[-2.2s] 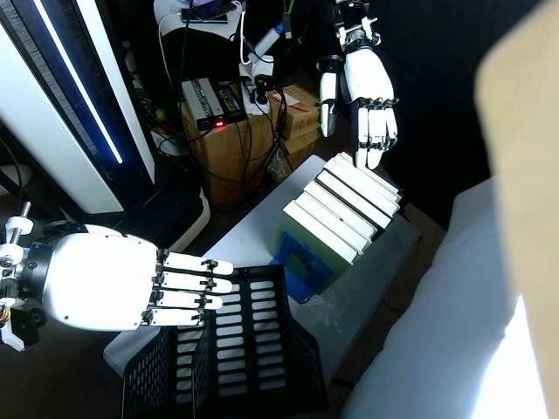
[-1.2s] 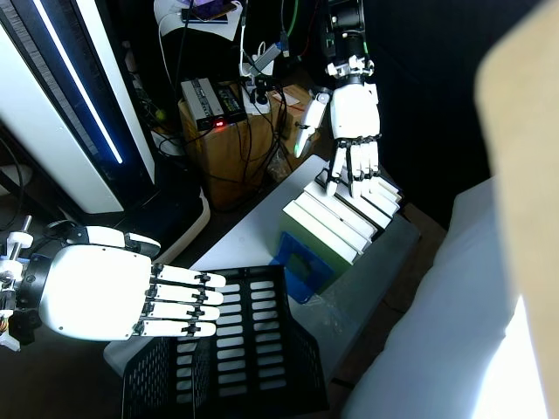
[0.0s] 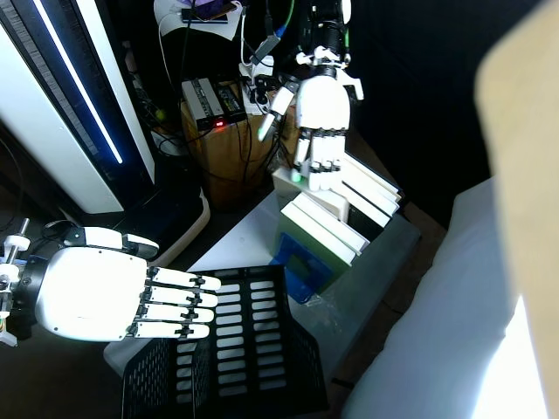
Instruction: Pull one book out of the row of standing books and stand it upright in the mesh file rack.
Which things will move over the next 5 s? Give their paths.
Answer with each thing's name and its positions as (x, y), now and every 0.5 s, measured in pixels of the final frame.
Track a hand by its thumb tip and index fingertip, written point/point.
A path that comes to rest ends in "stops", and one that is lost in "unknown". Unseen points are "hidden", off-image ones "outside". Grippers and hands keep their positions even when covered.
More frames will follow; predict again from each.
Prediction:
beige hardcover book: (310, 205) (302, 199) (299, 197) (295, 195) (293, 193) stops
left robot hand: (158, 249)/(220, 284) (155, 251)/(216, 287) (153, 247)/(216, 283) (151, 244)/(217, 278) (160, 237)/(224, 263) (209, 205)/(254, 204) (247, 172)/(277, 156) (260, 161)/(296, 141) (262, 163)/(304, 147) (261, 165)/(300, 153) (260, 167)/(295, 156)
right robot hand: (260, 140)/(295, 180) (240, 126)/(273, 166) (254, 119)/(288, 155) (268, 111)/(303, 143) (292, 104)/(334, 129) (339, 97)/(393, 108) (347, 93)/(398, 100) (346, 90)/(393, 96) (343, 89)/(388, 96) (339, 88)/(384, 94) (338, 86)/(384, 90)

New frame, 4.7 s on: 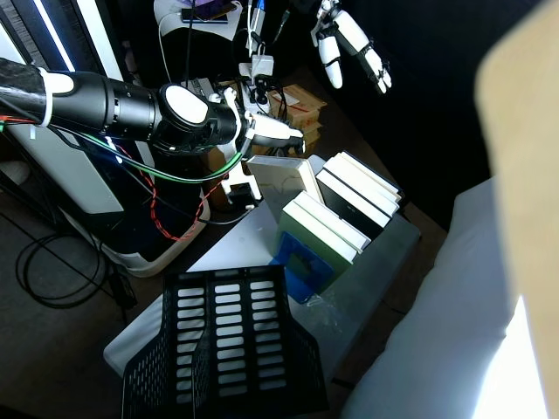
left robot hand: (260, 166)/(297, 154) (259, 168)/(293, 158) (261, 173)/(293, 164) (260, 176)/(291, 166) (258, 177)/(290, 168) (258, 177)/(289, 168) (257, 177)/(288, 168) (256, 179)/(288, 169) (255, 181)/(286, 171) (254, 183)/(283, 173) (251, 183)/(280, 172)
right robot hand: (338, 87)/(383, 93) (338, 85)/(384, 88) (337, 85)/(383, 88) (337, 85)/(383, 89) (338, 84)/(384, 88) (340, 83)/(387, 86) (344, 82)/(391, 85) (349, 83)/(396, 87) (353, 82)/(400, 87) (356, 81)/(404, 87) (357, 81)/(405, 86)

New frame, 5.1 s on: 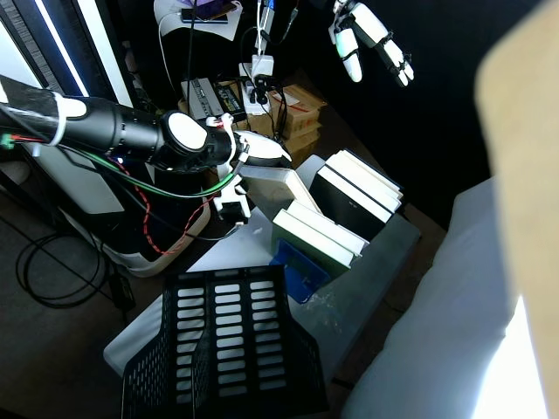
beige hardcover book: (285, 198) (286, 192) (296, 192) (318, 193) (346, 192) (369, 192) (387, 193) (393, 203) (351, 246) (310, 285) (280, 279)
left robot hand: (250, 182)/(279, 172) (245, 180)/(279, 164) (251, 176)/(286, 158) (271, 173)/(313, 154) (295, 165)/(343, 142) (317, 160)/(370, 130) (336, 159)/(394, 122) (344, 165)/(406, 125) (303, 202)/(367, 172) (266, 236)/(328, 213) (262, 248)/(306, 241)
right robot hand: (357, 81)/(405, 86) (359, 79)/(407, 84) (360, 81)/(409, 84) (360, 84)/(411, 86) (360, 85)/(412, 87) (361, 85)/(413, 88) (361, 86)/(414, 90) (360, 88)/(414, 91) (359, 89)/(412, 93) (356, 91)/(410, 96) (354, 93)/(407, 98)

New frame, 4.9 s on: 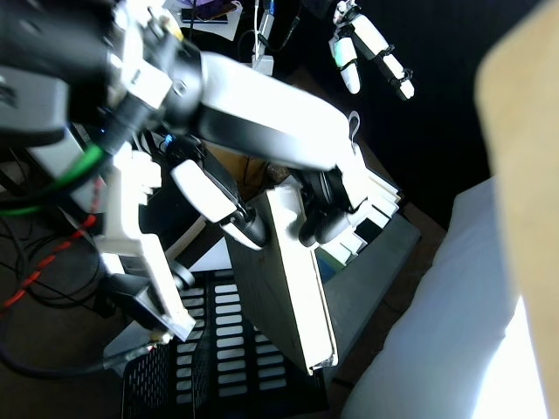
beige hardcover book: (281, 278) (276, 285) (279, 301) (277, 319) (272, 353) (270, 369) (278, 347) (286, 325) (292, 324) stops
left robot hand: (262, 245)/(307, 238) (264, 258)/(306, 251) (266, 275)/(306, 268) (273, 295)/(313, 292) (269, 329)/(309, 331) (266, 349)/(313, 352) (276, 348)/(342, 348) (285, 347)/(371, 343) (277, 336)/(369, 338) (283, 292)/(361, 275) (287, 269)/(343, 251)
right robot hand: (355, 93)/(407, 98) (354, 94)/(407, 99) (353, 97)/(404, 103) (351, 100)/(403, 106) (351, 101)/(401, 109) (349, 102)/(399, 110) (348, 103)/(398, 111) (348, 104)/(397, 112) stops

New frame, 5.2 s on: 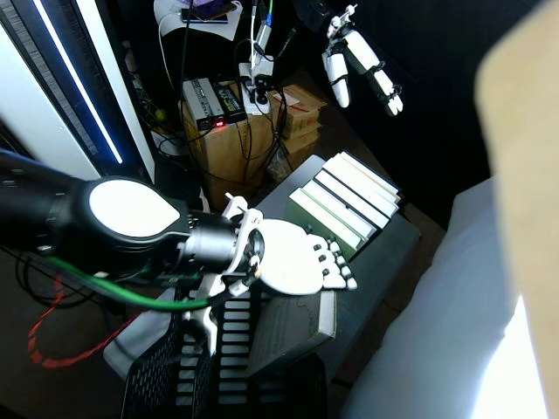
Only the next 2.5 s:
beige hardcover book: (292, 324) (291, 324) (284, 342) (279, 354) stops
left robot hand: (288, 262)/(335, 246) (284, 268)/(325, 258) (273, 284)/(316, 285) (263, 274)/(318, 282) (259, 244)/(328, 254) (219, 219)/(306, 230)
right robot hand: (344, 107)/(394, 115) (344, 107)/(394, 115) (343, 107)/(393, 115) (345, 105)/(396, 113) (348, 102)/(402, 108) (340, 96)/(411, 109)

